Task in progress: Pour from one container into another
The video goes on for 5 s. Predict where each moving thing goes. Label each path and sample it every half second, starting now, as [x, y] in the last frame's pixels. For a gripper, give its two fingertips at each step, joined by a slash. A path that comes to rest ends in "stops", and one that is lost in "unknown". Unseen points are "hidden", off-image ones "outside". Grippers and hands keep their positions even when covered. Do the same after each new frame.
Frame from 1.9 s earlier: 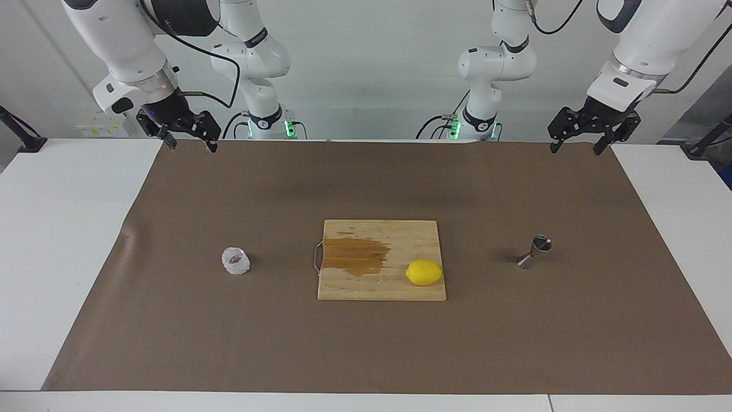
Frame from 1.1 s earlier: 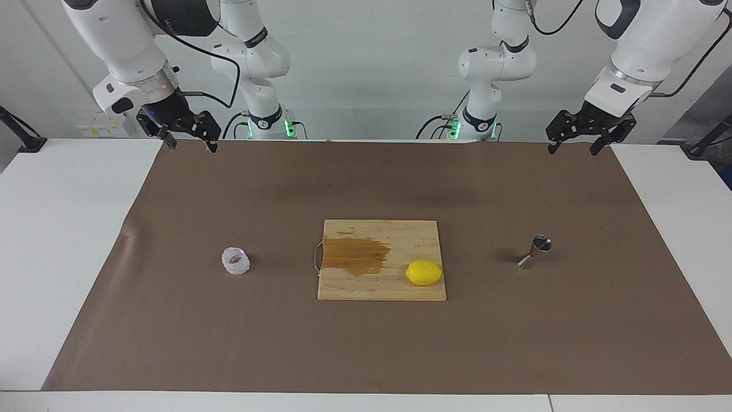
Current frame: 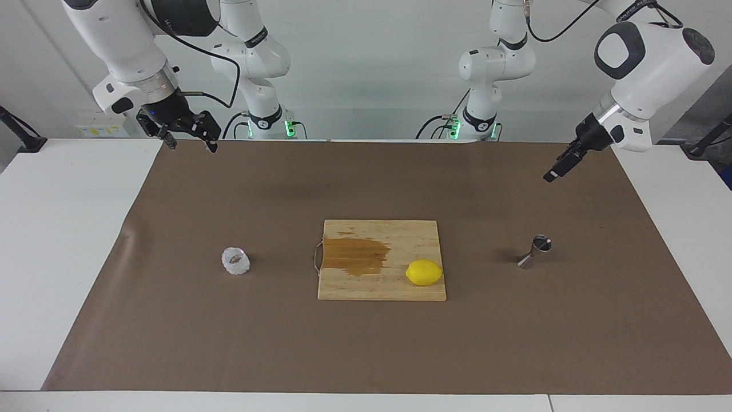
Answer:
robot's left gripper: [549, 184]/[548, 163] [557, 197]/[539, 173] [568, 205]/[540, 182] [576, 218]/[543, 200] [566, 228]/[533, 213] [561, 236]/[528, 223] [563, 247]/[530, 235] [562, 251]/[528, 239] [562, 252]/[529, 240] [557, 253]/[531, 244] [553, 254]/[532, 247]

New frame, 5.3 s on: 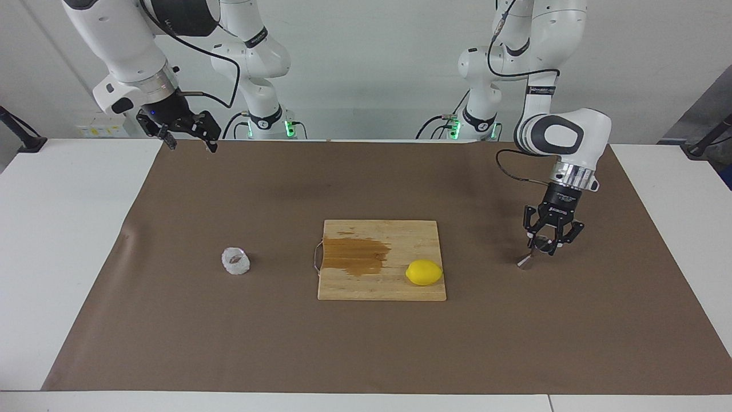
metal jigger: [534, 252] [534, 254] [505, 252] [465, 245] [414, 229] [383, 225] [368, 234] [362, 236] [353, 234] stops
robot's left gripper: [551, 254]/[533, 248] [557, 256]/[537, 250] [533, 257]/[513, 248] [486, 247]/[467, 237] [422, 226]/[406, 214] [398, 222]/[383, 209] [376, 236]/[363, 224] [360, 234]/[348, 223] [356, 233]/[344, 222] stops

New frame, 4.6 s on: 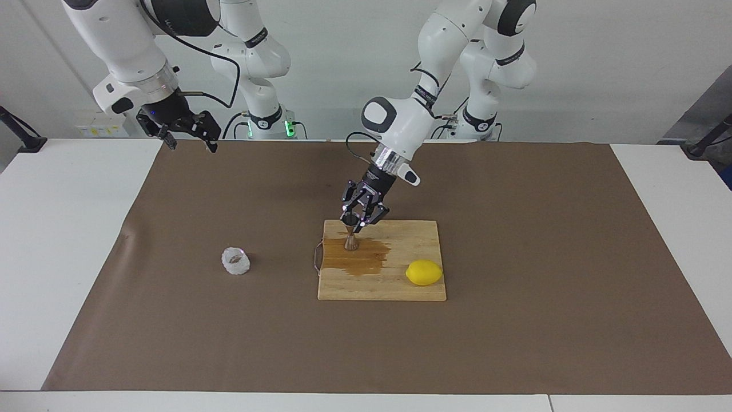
robot's left gripper: [356, 232]/[344, 222] [360, 234]/[342, 218] [363, 234]/[341, 215] [373, 227]/[347, 208] [395, 237]/[375, 212] [419, 230]/[417, 205] [440, 221]/[452, 199] [473, 205]/[502, 195] [497, 195]/[533, 192] [530, 189]/[567, 187] [546, 177]/[585, 176]

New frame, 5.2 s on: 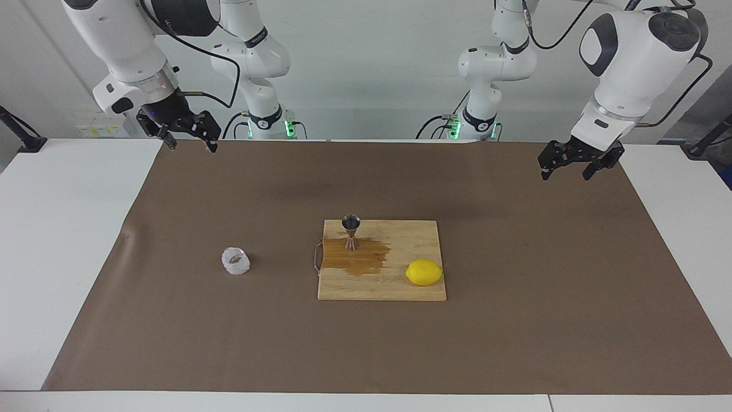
small translucent cup: [236, 261] [236, 261] [236, 261] [236, 261] [236, 261] [236, 261] [236, 261] [236, 261] [236, 261] [241, 262] [270, 246]
robot's left gripper: [544, 177]/[582, 177] [549, 171]/[587, 171] [554, 167]/[592, 167] stops
robot's right gripper: [176, 146]/[213, 149] [174, 146]/[212, 149] [160, 169]/[200, 158] [162, 211]/[192, 187] [189, 251]/[211, 223] [215, 267]/[231, 239] [224, 275]/[239, 247] [232, 277]/[246, 249] [235, 276]/[246, 253] [247, 275]/[254, 259] [285, 247]/[291, 231]

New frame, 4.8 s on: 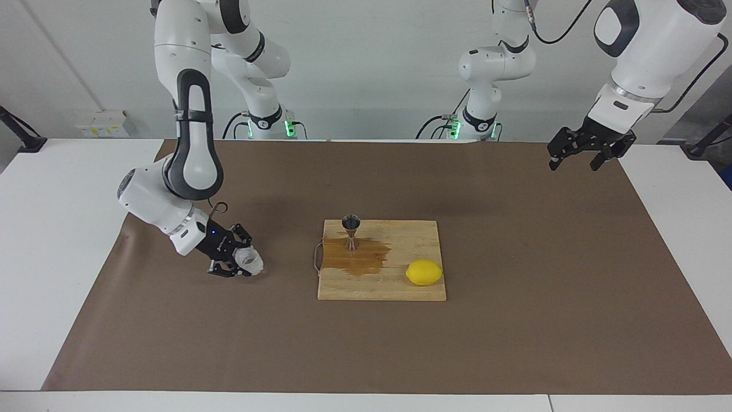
small translucent cup: [248, 261] [297, 228] [319, 221] [328, 217] stops
robot's right gripper: [266, 262]/[273, 246] [297, 241]/[302, 225] [314, 235]/[318, 220] [323, 231]/[326, 217] stops

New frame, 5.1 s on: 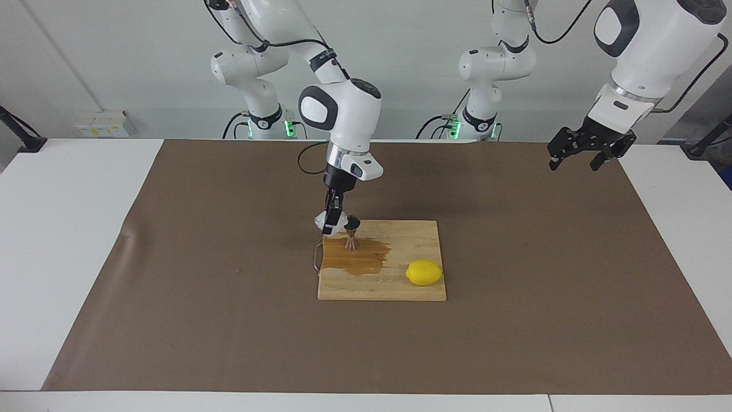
small translucent cup: [332, 221] [333, 221] [333, 221] [333, 218] [332, 216] [331, 216] [315, 223] [280, 237] [244, 253] [236, 260] [236, 261]
robot's right gripper: [326, 233]/[326, 223] [327, 233]/[327, 222] [328, 232]/[328, 222] [327, 229]/[327, 219] [328, 226]/[329, 216] [326, 228]/[329, 217] [313, 235]/[319, 222] [278, 247]/[287, 232] [243, 268]/[251, 253] [236, 276]/[245, 258] [231, 274]/[248, 248]

